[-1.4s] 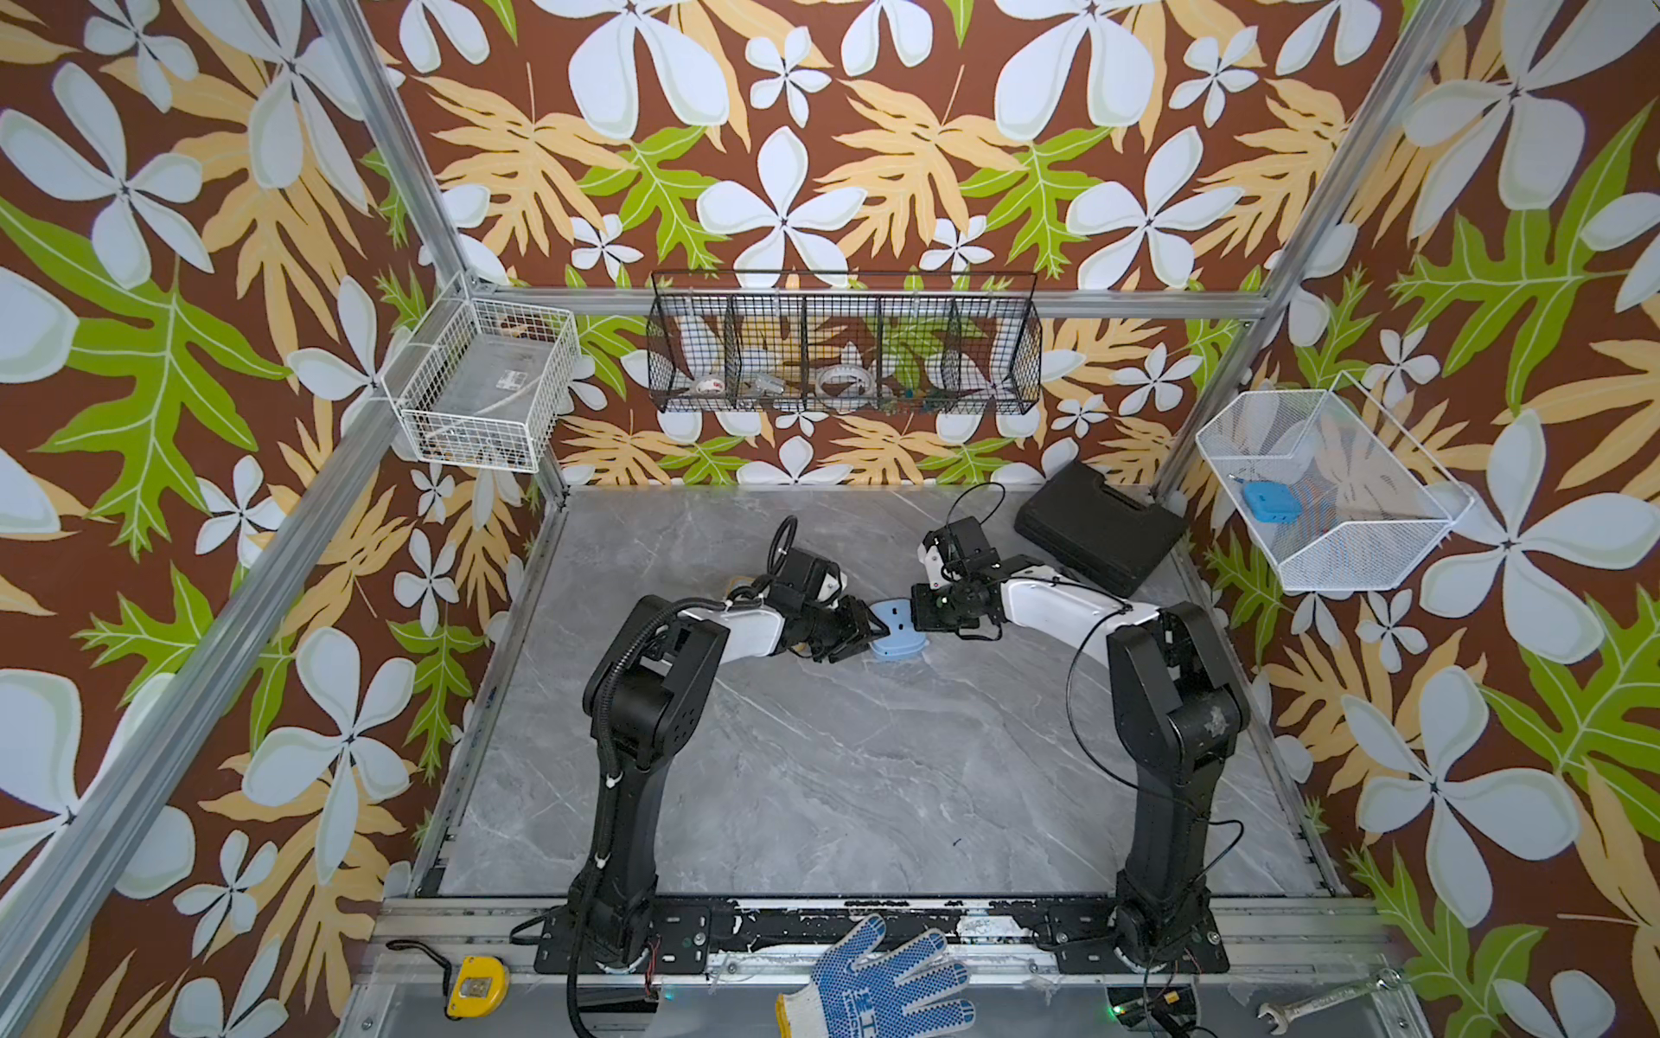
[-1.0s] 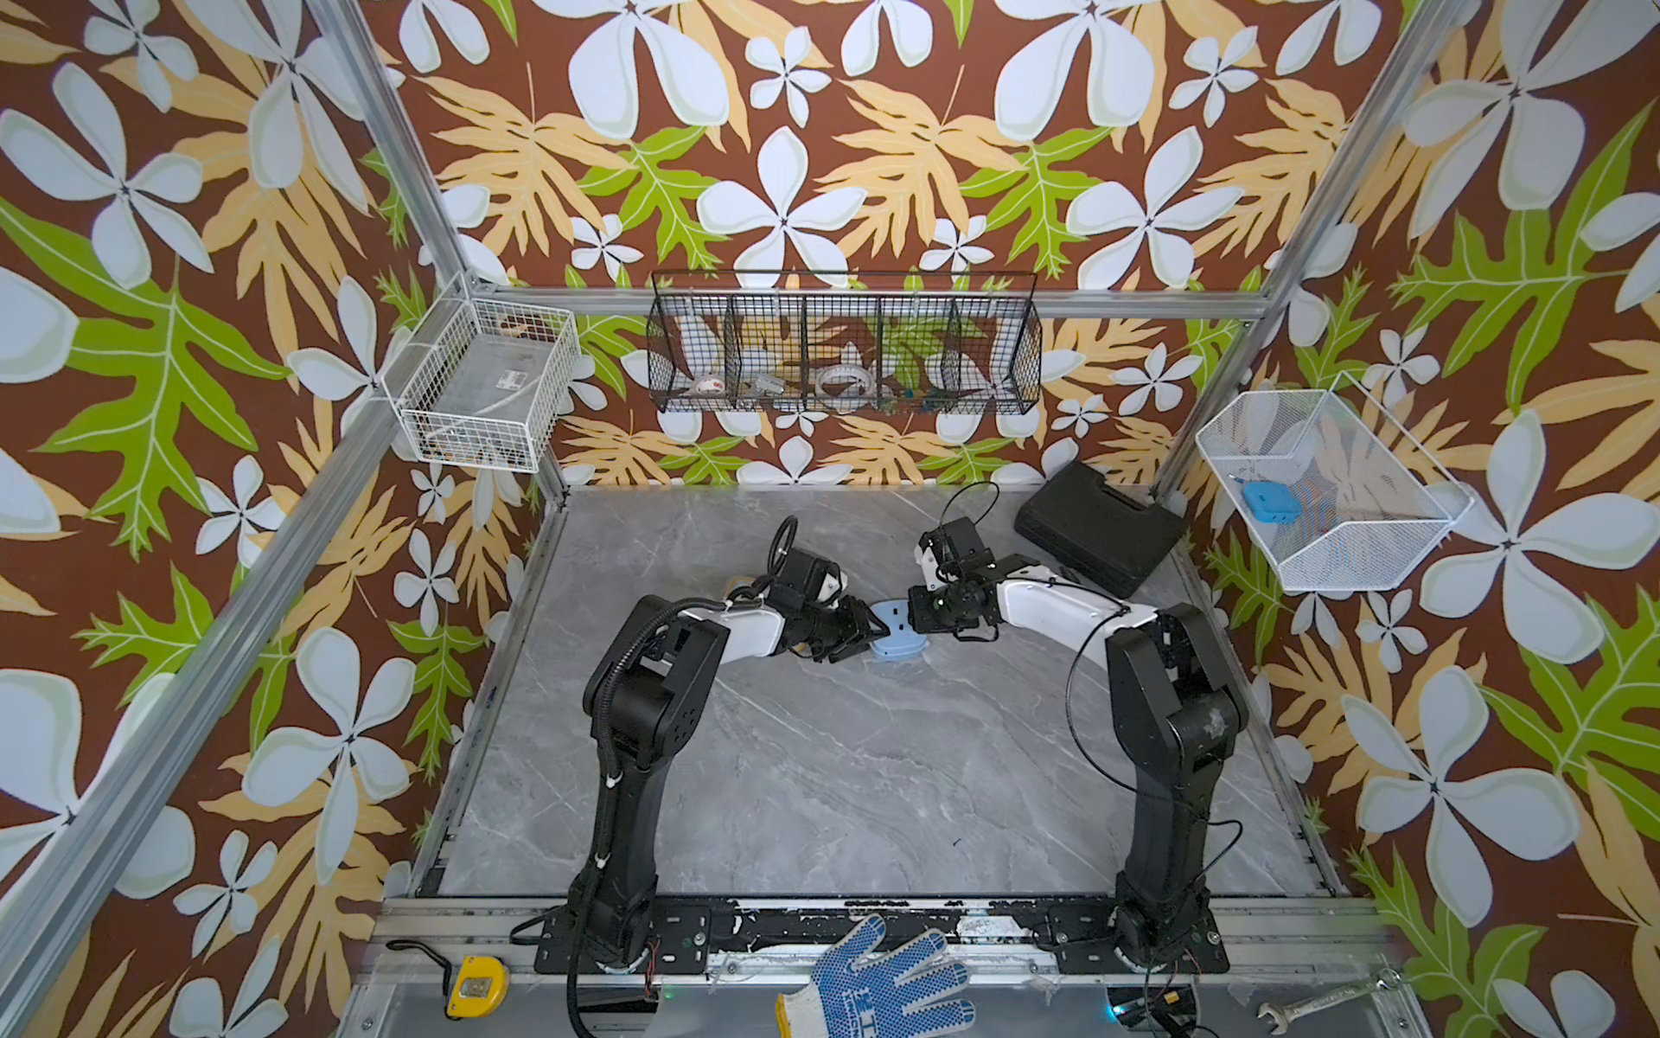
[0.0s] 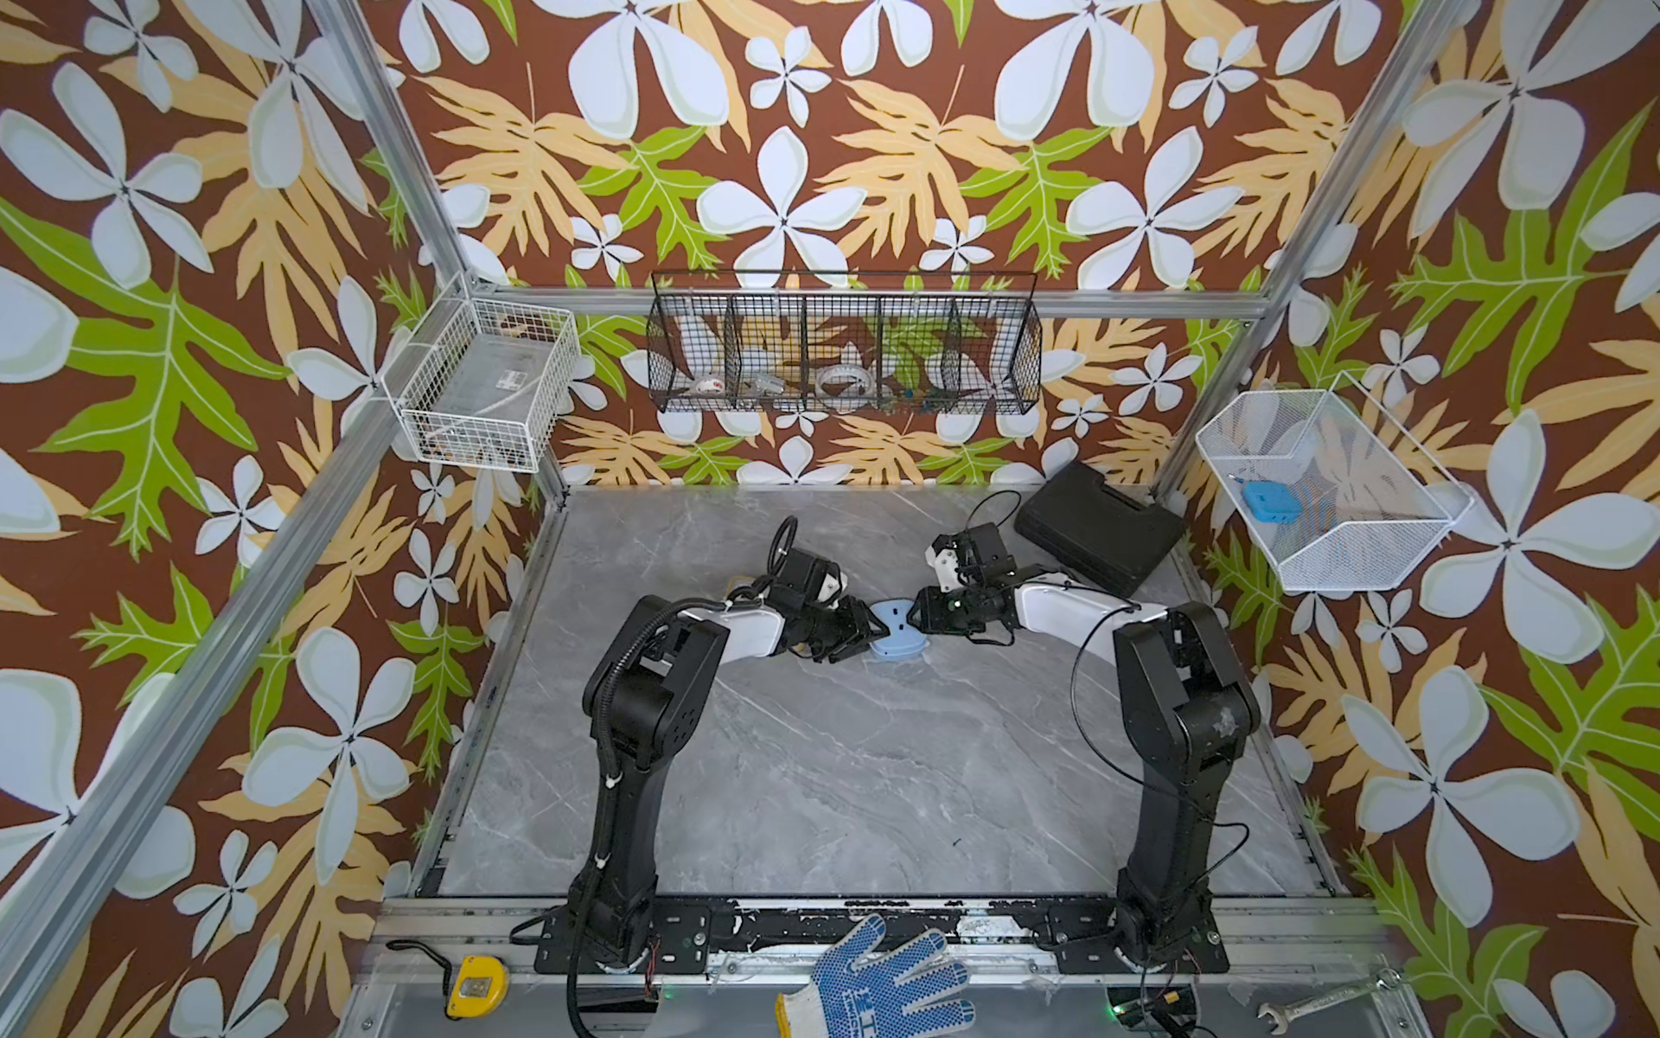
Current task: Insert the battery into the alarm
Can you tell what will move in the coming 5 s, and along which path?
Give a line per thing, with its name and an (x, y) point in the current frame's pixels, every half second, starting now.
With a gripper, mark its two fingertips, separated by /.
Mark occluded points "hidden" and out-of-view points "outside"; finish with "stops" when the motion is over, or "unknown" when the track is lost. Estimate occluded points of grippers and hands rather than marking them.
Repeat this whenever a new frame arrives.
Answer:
robot's left gripper: (869, 646)/(889, 633) (869, 646)/(889, 633) (869, 645)/(888, 633) (869, 633)/(889, 621) (843, 603)/(863, 588) (834, 608)/(855, 594) (829, 614)/(855, 593) (831, 624)/(860, 596) (834, 623)/(861, 593) (841, 618)/(869, 589) (850, 617)/(876, 590)
robot's right gripper: (910, 623)/(930, 624) (918, 623)/(926, 624) (922, 621)/(926, 622) (921, 605)/(948, 606) (879, 630)/(935, 622) (872, 632)/(928, 627) (870, 632)/(923, 627) (864, 631)/(919, 626) (866, 632)/(921, 626) (874, 631)/(926, 625) (863, 620)/(909, 614)

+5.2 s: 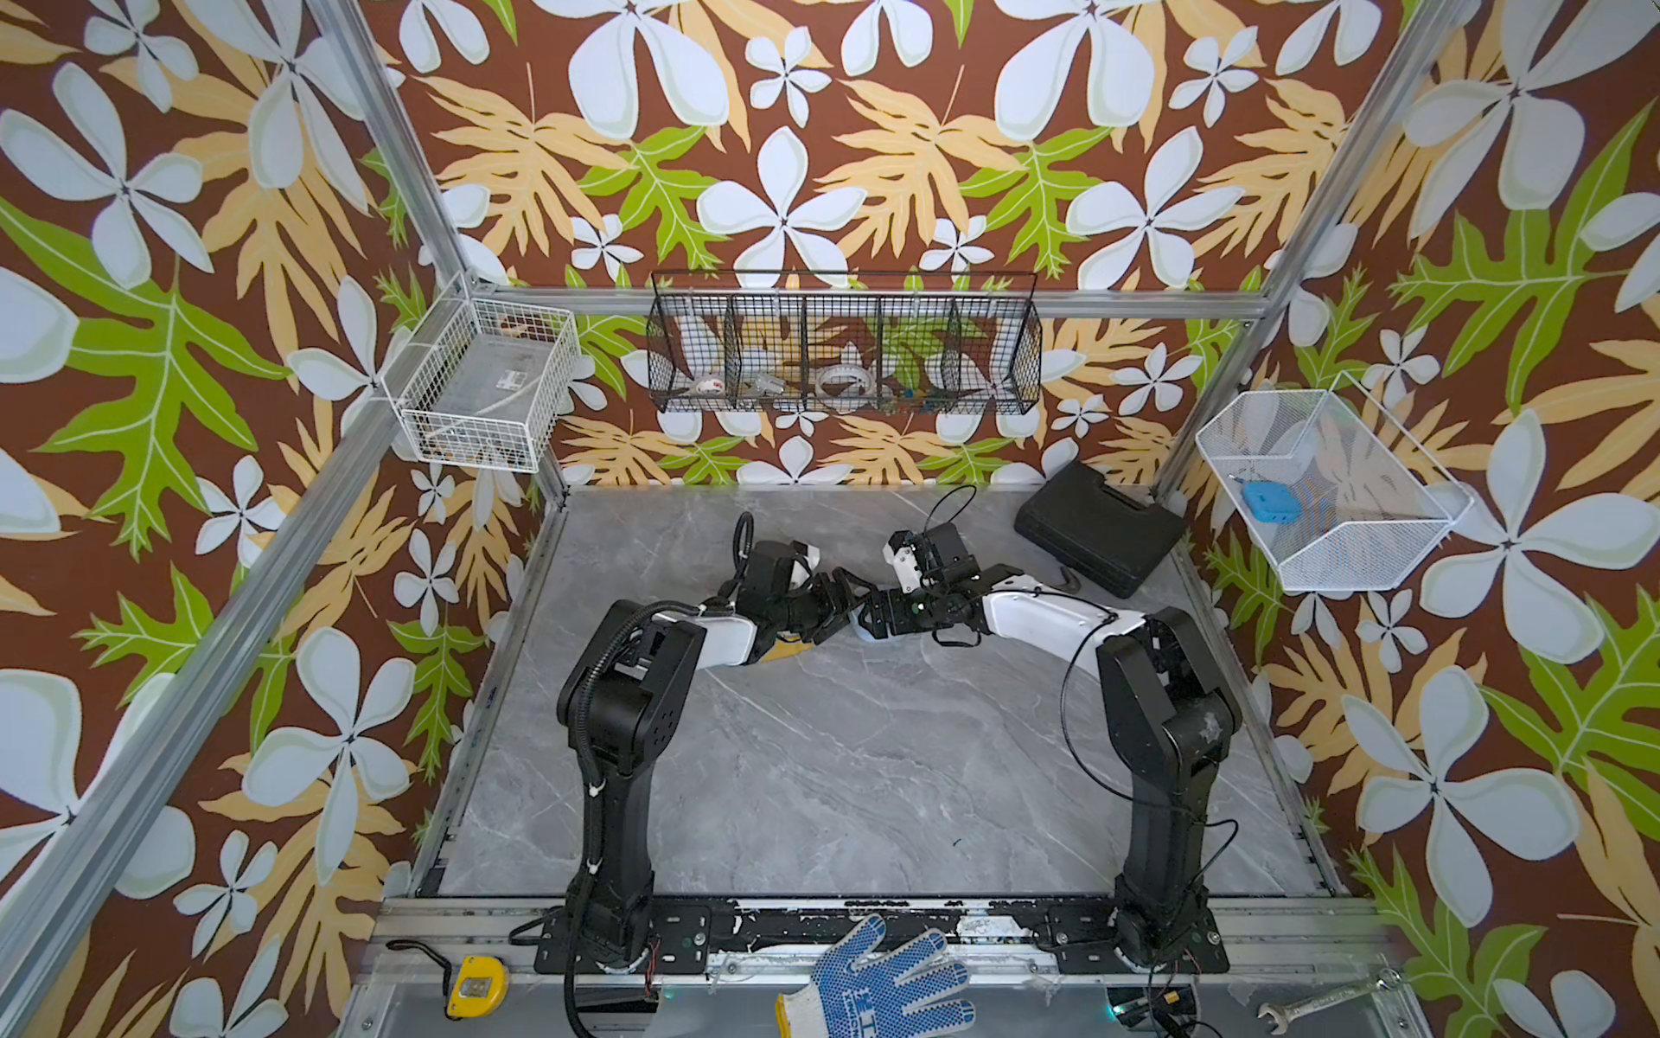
robot's left gripper: (853, 618)/(877, 592) (856, 621)/(872, 603) (859, 615)/(870, 600) (854, 603)/(865, 586) (856, 611)/(867, 593) (860, 616)/(871, 598) (860, 613)/(872, 593) (845, 616)/(869, 580) (797, 594)/(839, 560) (792, 592)/(837, 569) (811, 608)/(852, 588)
robot's right gripper: (860, 621)/(905, 614) (857, 624)/(900, 618) (861, 623)/(907, 613) (879, 651)/(921, 610) (876, 659)/(904, 605) (879, 638)/(900, 600) (879, 632)/(890, 611) (870, 639)/(882, 617) (863, 645)/(878, 626) (884, 628)/(900, 621) (892, 626)/(905, 627)

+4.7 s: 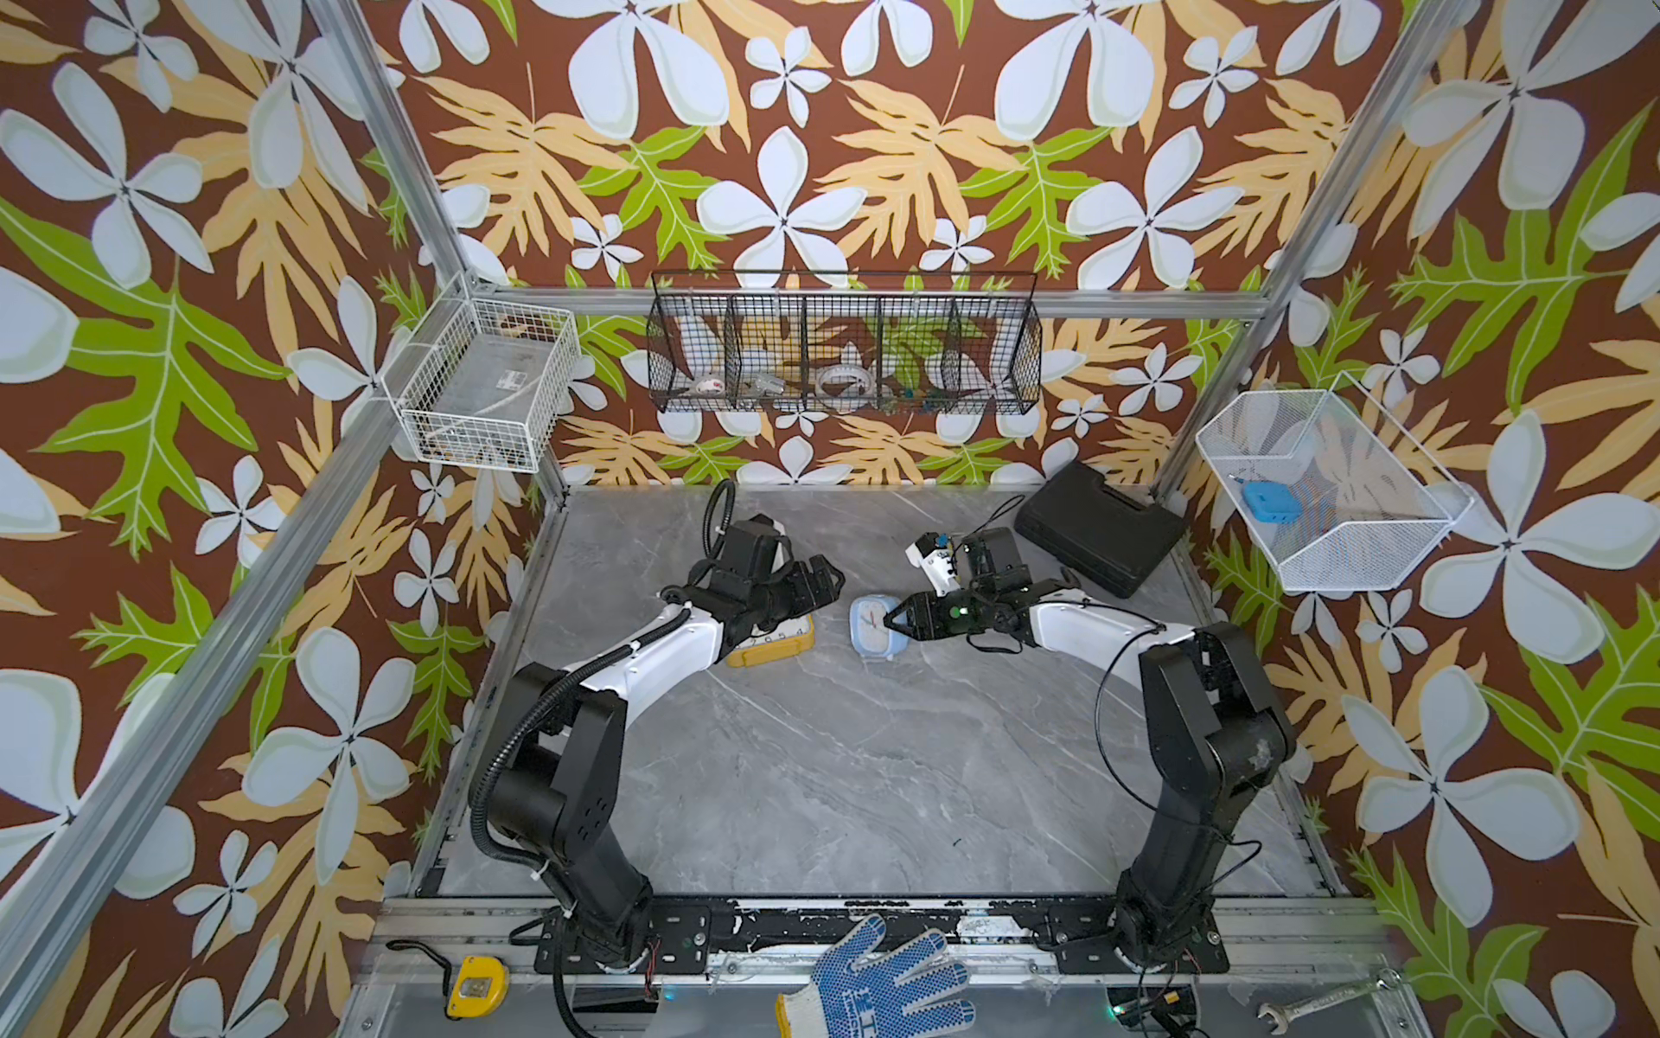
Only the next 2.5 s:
robot's left gripper: (799, 600)/(843, 579) (825, 615)/(864, 595) (841, 616)/(875, 594) (748, 558)/(793, 542) (628, 629)/(692, 616) (619, 657)/(685, 647)
robot's right gripper: (887, 622)/(902, 621) (899, 627)/(916, 632) (898, 612)/(919, 623) (964, 560)/(1003, 567) (1059, 646)/(1127, 651) (1057, 635)/(1124, 640)

